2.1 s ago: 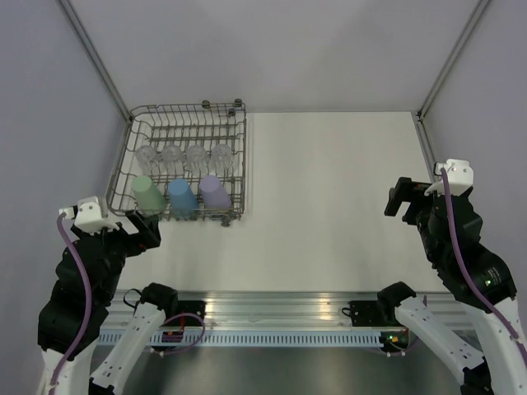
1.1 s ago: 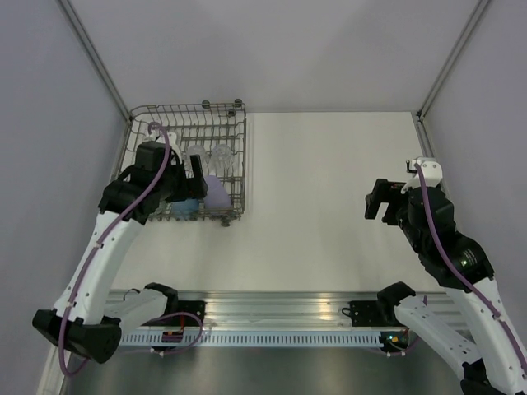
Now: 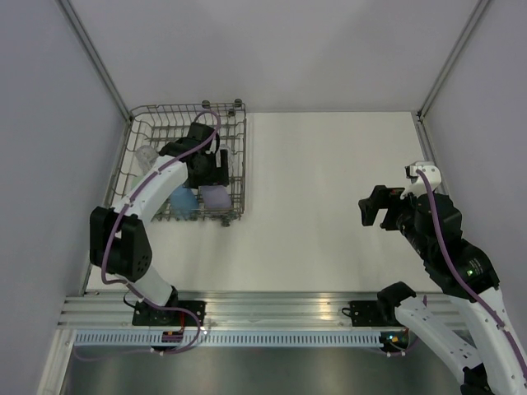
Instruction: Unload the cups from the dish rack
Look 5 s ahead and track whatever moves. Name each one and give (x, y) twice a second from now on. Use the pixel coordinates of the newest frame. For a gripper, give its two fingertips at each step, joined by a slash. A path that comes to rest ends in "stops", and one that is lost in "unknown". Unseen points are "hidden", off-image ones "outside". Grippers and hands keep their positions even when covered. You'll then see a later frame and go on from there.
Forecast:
purple plastic cup: (215, 193) (216, 194) (219, 177) (246, 159) (269, 167) (276, 163) (283, 159) (291, 144) (299, 143) (306, 155) (304, 155)
robot's left gripper: (200, 187)/(225, 185) (205, 188)/(224, 187) (197, 165)/(218, 164) (224, 154)/(236, 156) (249, 165)/(250, 165) (263, 169)/(263, 168) (258, 161)/(265, 160) (174, 157)/(204, 150) (152, 182)/(186, 179) (155, 190)/(188, 187) (156, 192)/(190, 189)
robot's right gripper: (360, 201)/(392, 200) (360, 201)/(392, 200) (353, 199)/(383, 197) (312, 202)/(323, 193) (312, 199)/(311, 184) (301, 187)/(301, 185) (302, 182)/(302, 182) (295, 144)/(295, 144) (297, 140)/(297, 140) (296, 156)/(296, 156) (295, 157)/(298, 156)

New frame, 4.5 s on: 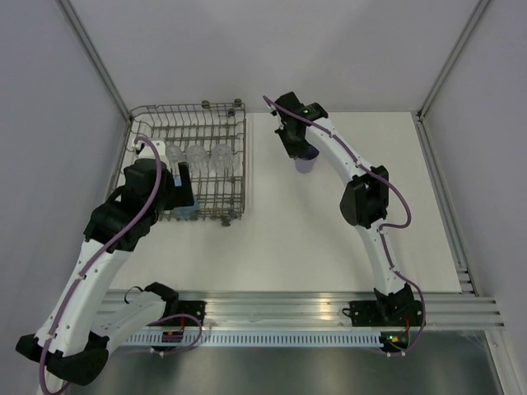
blue plastic cup: (183, 199) (183, 199) (183, 199) (183, 199) (183, 199) (183, 199) (185, 195) (198, 164) (242, 152) (271, 164) (278, 169)
robot's left gripper: (155, 190)/(189, 188) (157, 192)/(190, 189) (160, 193)/(193, 191) (163, 192)/(193, 185) (167, 189)/(194, 181) (169, 194)/(193, 188) (170, 194)/(189, 189) (175, 164)/(195, 157) (221, 153)/(229, 149) (255, 162)/(256, 160) (261, 167)/(261, 165)
robot's right gripper: (297, 157)/(297, 157) (295, 158)/(298, 156) (285, 144)/(310, 133) (311, 145)/(342, 139) (325, 172)/(351, 160) (323, 177)/(348, 164) (322, 177)/(348, 165) (310, 185)/(331, 172) (289, 187)/(297, 174) (290, 186)/(292, 173) (295, 183)/(295, 182)

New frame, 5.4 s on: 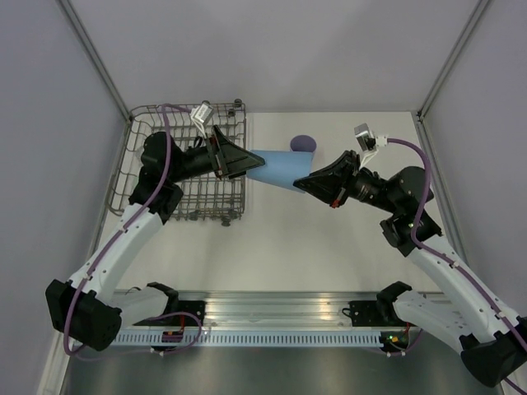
blue plastic cup: (280, 170) (306, 152) (341, 152) (350, 148) (343, 154) (341, 157) stops
robot's left gripper: (261, 165)/(264, 160) (213, 159)/(236, 151) (176, 191)/(206, 187) (170, 209)/(200, 205) (171, 208)/(201, 205) (173, 208)/(203, 205) (173, 208)/(203, 205) (172, 208)/(202, 205) (150, 199)/(182, 190) (131, 189)/(160, 175) (131, 197)/(158, 184)
robot's right gripper: (296, 180)/(296, 180) (311, 158)/(311, 158) (335, 150)/(335, 150) (340, 149)/(340, 149) (334, 153)/(334, 153) (332, 155)/(332, 155) (329, 154)/(334, 153) (321, 149)/(346, 143) (341, 140)/(372, 136) (342, 161)/(369, 155) (332, 183)/(355, 174)

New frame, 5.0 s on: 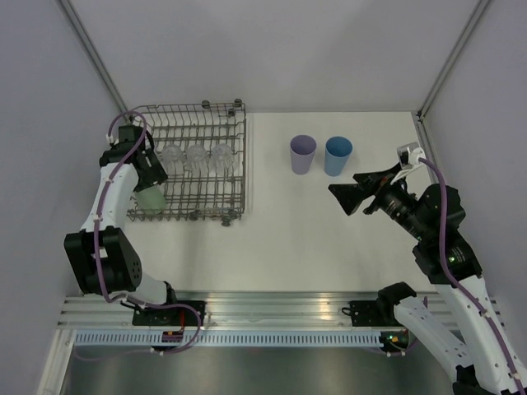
green plastic cup: (148, 196) (148, 196) (149, 192) (148, 184) (187, 157) (249, 169) (265, 178) (272, 180) (283, 174) (336, 138) (379, 135)
robot's left gripper: (131, 197)/(157, 184) (132, 198)/(156, 186) (138, 197)/(155, 188) (135, 185)/(153, 175) (172, 160)/(187, 152) (230, 174)/(238, 169) (248, 184)/(251, 180) (253, 187)/(254, 183) (231, 175)/(246, 169) (185, 189)/(213, 184) (169, 208)/(199, 205)
robot's right gripper: (331, 184)/(353, 175) (325, 190)/(346, 178) (326, 190)/(347, 178) (325, 189)/(346, 178) (295, 194)/(308, 191) (280, 199)/(288, 191) (285, 191)/(288, 186) (288, 187)/(288, 187) (295, 180)/(295, 180) (339, 142)/(339, 142) (370, 132)/(370, 132)

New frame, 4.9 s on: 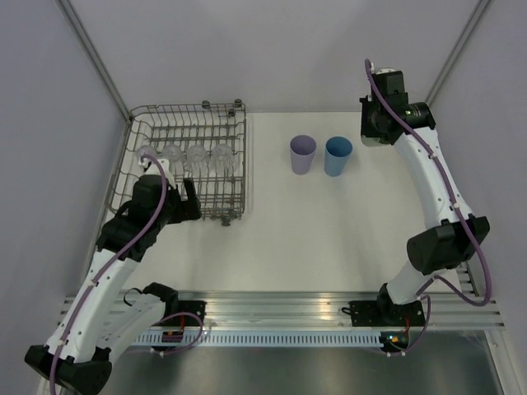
green plastic cup: (378, 133) (382, 148) (376, 155) stops
robot's left gripper: (168, 207)/(199, 203) (170, 208)/(200, 205) (173, 207)/(202, 204) (172, 207)/(201, 204) (173, 207)/(202, 204) (171, 207)/(201, 203) (155, 182)/(183, 166) (139, 168)/(158, 146) (136, 170)/(152, 148) (136, 158)/(152, 138) (139, 163)/(155, 146)
robot's right gripper: (370, 131)/(370, 131) (374, 143)/(374, 143) (367, 150)/(367, 150) (364, 154)/(364, 154) (362, 153)/(369, 152) (364, 127)/(395, 128) (341, 146)/(366, 148) (323, 186)/(336, 182) (320, 208)/(334, 202) stops

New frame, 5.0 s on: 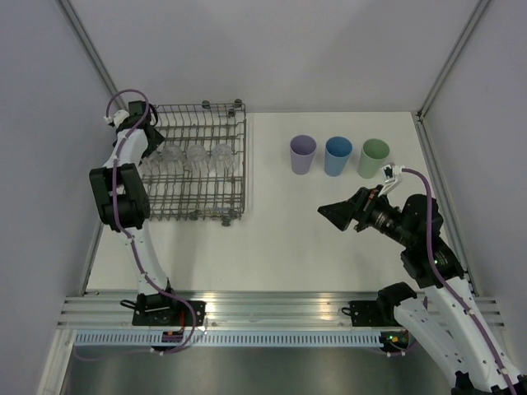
clear faceted glass: (148, 160) (149, 156) (147, 149) (149, 147) (198, 141) (262, 182) (285, 198) (285, 196) (285, 188) (283, 186) (280, 188)
robot's left gripper: (139, 163)/(155, 147) (140, 163)/(153, 150) (137, 158)/(151, 144) (128, 152)/(143, 134) (194, 147)/(201, 135) (260, 184)/(260, 174) (282, 197)/(280, 186) (282, 196)/(280, 185) (261, 188)/(270, 176) (194, 185)/(218, 174) (165, 191)/(196, 187)
robot's right gripper: (320, 208)/(335, 204) (319, 206)/(334, 202) (319, 205)/(334, 201) (317, 206)/(331, 201) (312, 206)/(317, 194) (291, 207)/(295, 196) (285, 206)/(286, 202) (288, 203)/(288, 202) (286, 192)/(287, 192) (283, 190)/(283, 190) (274, 194)/(274, 194)

